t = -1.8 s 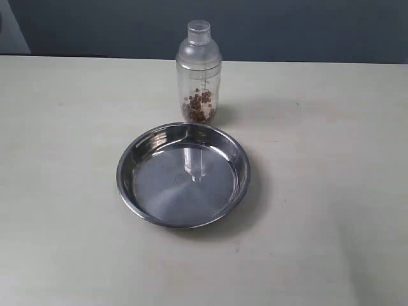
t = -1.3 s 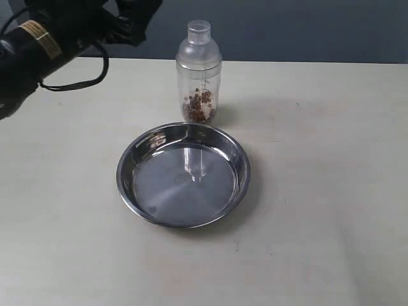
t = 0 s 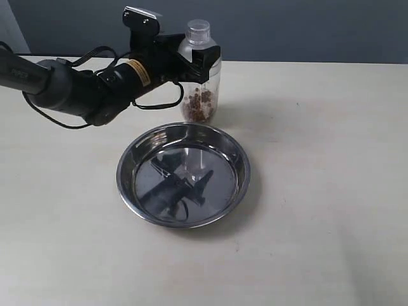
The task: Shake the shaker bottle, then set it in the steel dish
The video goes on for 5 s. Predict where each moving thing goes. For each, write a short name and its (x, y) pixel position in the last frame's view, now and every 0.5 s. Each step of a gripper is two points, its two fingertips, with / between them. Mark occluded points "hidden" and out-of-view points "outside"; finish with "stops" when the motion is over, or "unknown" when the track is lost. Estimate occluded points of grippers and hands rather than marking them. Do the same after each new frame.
clear shaker bottle with beads: (199, 73) (201, 72) (203, 73) (204, 73) (201, 71) (196, 68) (196, 68) (180, 45) (159, 14) (133, 43) (122, 72)
robot's left gripper: (180, 36)/(212, 44) (182, 36)/(213, 45) (182, 39)/(215, 50) (186, 65)/(219, 81) (185, 55)/(220, 69) (182, 61)/(213, 71) (187, 62)/(216, 74) (177, 61)/(208, 69) outside (119, 38)/(165, 47) (110, 77)/(158, 82)

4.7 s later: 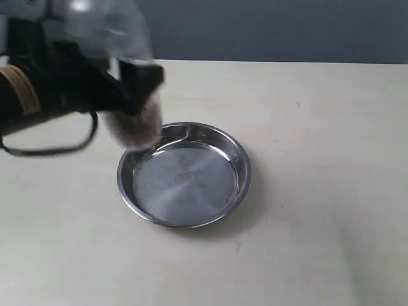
clear shaker bottle with beads: (120, 64) (124, 80) (153, 49) (168, 33) (171, 83) (171, 77) (171, 61) (167, 90) (161, 36) (147, 56) (159, 68)
robot's left gripper: (117, 59)/(165, 68) (105, 78)/(152, 77) (152, 64)/(201, 83) (151, 20)/(205, 31) (165, 57)/(213, 69) (157, 21)/(210, 29) (154, 76)/(201, 86) (158, 32)/(208, 40) (155, 51)/(203, 59) (90, 61)/(138, 55) (139, 92)/(184, 99)

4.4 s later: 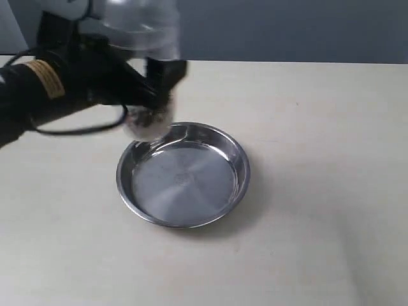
clear shaker bottle with beads: (144, 52) (156, 65) (167, 77) (178, 89) (178, 87) (178, 84) (174, 92) (170, 103) (176, 95) (184, 95) (186, 60)
robot's left gripper: (131, 42)/(181, 54) (175, 90)/(222, 111) (160, 99)/(205, 112) (172, 73)/(217, 81) (170, 53)/(219, 64) (164, 97)/(209, 111) (174, 40)/(223, 48) outside/(219, 7) outside outside/(234, 4) (179, 34)/(228, 46)

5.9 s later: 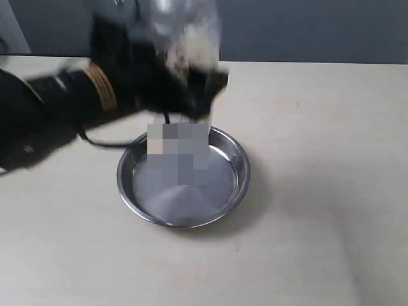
clear shaker bottle with beads: (184, 64) (183, 102) (182, 98) (181, 86) (184, 44) (171, 74) (124, 62) (161, 90) (152, 56) (196, 32) (180, 86)
robot's left gripper: (174, 57)/(221, 69) (174, 94)/(217, 108) (174, 81)/(219, 95) (167, 98)/(211, 113) (173, 77)/(219, 90) (172, 14)/(225, 28) (118, 56)/(166, 55) (138, 83)/(185, 87) (180, 100)/(224, 125) (176, 116)/(219, 135) (175, 20)/(228, 36)

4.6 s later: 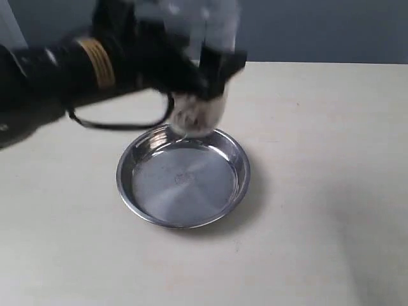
clear shaker bottle with beads: (200, 46) (175, 96) (177, 101) (183, 98) (189, 95) (187, 61) (187, 61) (185, 32) (180, 14) (176, 13) (181, 72)
robot's left gripper: (187, 41)/(238, 57) (166, 82)/(212, 96) (167, 79)/(215, 94) (171, 71)/(219, 86) outside/(233, 18) (171, 48)/(221, 62) (175, 49)/(225, 62) (168, 24)/(220, 36) (176, 13)/(229, 30) (164, 28)/(215, 43) (172, 50)/(219, 69)

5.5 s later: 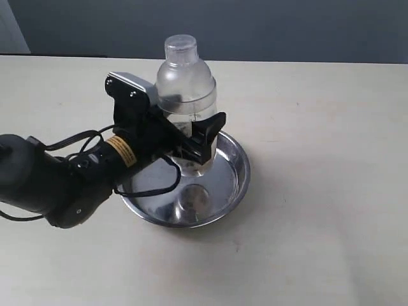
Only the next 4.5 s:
clear shaker bottle with beads: (187, 107) (187, 125) (184, 129) (182, 127) (186, 130) (189, 133) stops
robot's left gripper: (174, 93)/(214, 107) (172, 110)/(211, 124) (172, 114)/(210, 126) (166, 112)/(204, 122) (175, 111)/(216, 127) (165, 67)/(212, 83) (149, 24)/(194, 40) (31, 6)/(32, 6) outside outside

